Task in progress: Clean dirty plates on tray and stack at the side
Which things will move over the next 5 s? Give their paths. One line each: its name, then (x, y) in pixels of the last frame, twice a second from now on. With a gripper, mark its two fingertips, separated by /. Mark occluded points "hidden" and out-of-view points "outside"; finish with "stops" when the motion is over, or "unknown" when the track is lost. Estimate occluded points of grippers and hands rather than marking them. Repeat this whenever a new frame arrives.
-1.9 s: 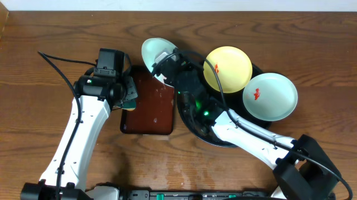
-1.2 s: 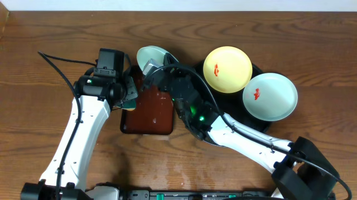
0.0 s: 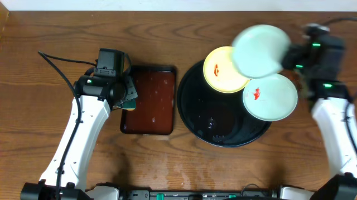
mint green plate: (261, 51) (306, 72) (333, 84) stops
mint green plate: (270, 97) (274, 102) (279, 105) (285, 106) (286, 104) (285, 103) (285, 103) (285, 103) (279, 98) (265, 93) (249, 99)
robot's right gripper: (290, 47)/(290, 47) (356, 77)/(356, 77) (330, 82)/(331, 83) (275, 92)/(281, 94) (280, 87)/(288, 89) (301, 97)/(309, 100) (313, 102)/(322, 107) (308, 104)/(315, 107) (304, 104)/(304, 104) (293, 93)/(293, 93) (266, 101)/(266, 101)

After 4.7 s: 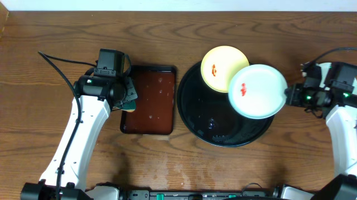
mint green plate: (258, 92) (243, 104) (231, 114) stops
green and yellow sponge: (128, 103) (131, 101) (136, 99) (148, 98) (153, 98) (154, 97) (155, 96) (155, 95) (175, 98) (211, 107) (217, 114)
robot's left gripper: (124, 91)/(126, 90) (124, 90)/(126, 90) (135, 87)/(137, 87) (145, 86)/(147, 86) (152, 86)/(153, 86) (152, 85)/(154, 85) (152, 85)/(154, 85) (152, 84)/(154, 84) (173, 87)/(175, 87) (214, 102)/(215, 103) (218, 107)/(220, 107)
robot's right gripper: (284, 92)/(284, 92) (259, 104)/(259, 104) (255, 110)/(255, 110) (251, 104)/(256, 104) (251, 113)/(254, 113) (252, 113)/(256, 113) stops

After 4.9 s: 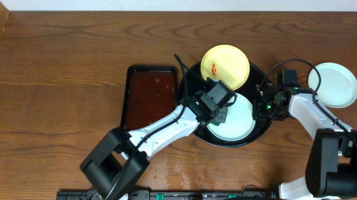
green and yellow sponge: (218, 114) (217, 114) (217, 114) (227, 115) (232, 100) (232, 100) (235, 101) (238, 100) (237, 101) (232, 102) (226, 104)
robot's left gripper: (217, 107)/(219, 107) (215, 107)/(216, 108) (215, 108)/(216, 109) (226, 114)/(227, 114) (235, 105)/(236, 105) (230, 99)/(232, 99) (242, 97)/(243, 97) (242, 96)/(243, 97) (236, 101)/(237, 102) (223, 97)/(225, 98) (218, 101)/(220, 101)

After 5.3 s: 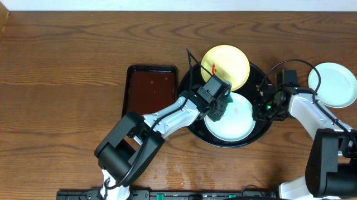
mint green plate: (230, 117) (230, 117) (230, 116) (230, 114) (231, 112) (231, 96) (226, 86) (216, 72) (221, 75) (223, 76) (302, 66)
green and yellow sponge: (222, 105) (222, 95) (209, 92) (179, 98) (148, 105) stops
robot's left gripper: (218, 104)/(220, 105) (229, 104)/(231, 105) (191, 90)/(192, 90) (148, 94)/(150, 94) stops
robot's right gripper: (254, 115)/(254, 115) (254, 115)/(254, 115) (252, 116)/(256, 117) (253, 118)/(253, 119) (255, 111)/(255, 111) (265, 95)/(265, 95) (253, 80)/(253, 80) (242, 69)/(242, 69) (236, 73)/(236, 73) (248, 71)/(248, 71) (347, 74)/(347, 74)

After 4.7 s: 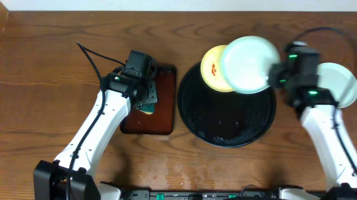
mint green plate: (333, 85) (333, 85) (333, 85) (332, 85) (332, 86) (323, 86) (319, 87) stops
mint green plate: (250, 64) (336, 68) (340, 80) (333, 85) (332, 85) (323, 86) (319, 87) stops
yellow plate: (225, 68) (225, 68) (225, 68) (225, 68) (225, 68) (225, 68) (225, 68) (225, 68) (225, 68) (224, 79) (224, 90)
robot's right gripper: (279, 67)/(279, 67) outside outside (342, 92)/(348, 97) (320, 85)/(320, 85) (303, 87)/(303, 87) (300, 71)/(303, 72) (254, 57)/(262, 56) (248, 67)/(253, 66) (248, 72)/(248, 72) (242, 91)/(251, 93)

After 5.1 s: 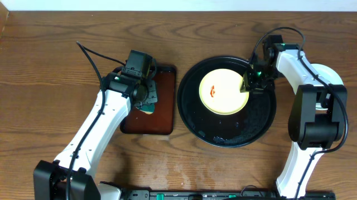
yellow plate: (224, 92) (224, 92) (225, 92) (223, 94) (222, 95) (221, 97) (221, 97) (221, 97) (221, 97) (222, 99) (223, 99)
green and yellow sponge: (147, 104) (147, 104) (148, 102) (159, 90) (176, 89) (194, 91) (207, 92) (206, 95) (206, 96) (210, 99) (217, 102)
robot's left gripper: (146, 93)/(147, 93) (146, 92)/(148, 92) (146, 91)/(148, 91) (156, 77)/(158, 77) (190, 79)/(192, 79) (203, 84)/(205, 84) (208, 84)/(210, 84) (206, 88)/(207, 88) (207, 91)/(208, 92) (211, 95)/(213, 96) (230, 107)/(232, 107)
robot's right gripper: (242, 91)/(251, 92) (247, 88)/(250, 88) (249, 89)/(249, 89) (248, 93)/(248, 93) stops

